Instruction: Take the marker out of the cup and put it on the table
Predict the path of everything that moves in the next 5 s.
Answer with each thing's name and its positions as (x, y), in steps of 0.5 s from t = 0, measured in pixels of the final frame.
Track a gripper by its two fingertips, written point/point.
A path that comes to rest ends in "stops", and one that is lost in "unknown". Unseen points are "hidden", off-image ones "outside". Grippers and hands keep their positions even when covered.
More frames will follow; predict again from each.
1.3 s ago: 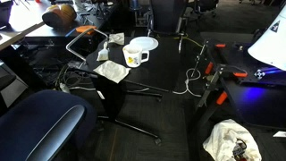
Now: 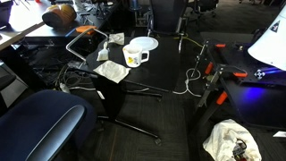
gripper: outside outside outside (128, 7)/(142, 17) (123, 25)/(140, 33) (123, 33)/(139, 40) (124, 32)/(139, 39) (128, 39)/(136, 43) (129, 46)/(136, 50) (129, 52)/(134, 55) (129, 55)/(131, 56)

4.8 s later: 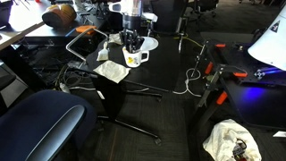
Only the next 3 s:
orange marker: (132, 55) (132, 53) (135, 36) (145, 24) (159, 42) (161, 57) (156, 69)
gripper: (127, 54)/(133, 57) (130, 53)/(131, 54) (132, 37)/(134, 38) (144, 24)/(146, 25) (162, 41)/(164, 42) (160, 59)/(162, 60) (154, 66)/(156, 67)

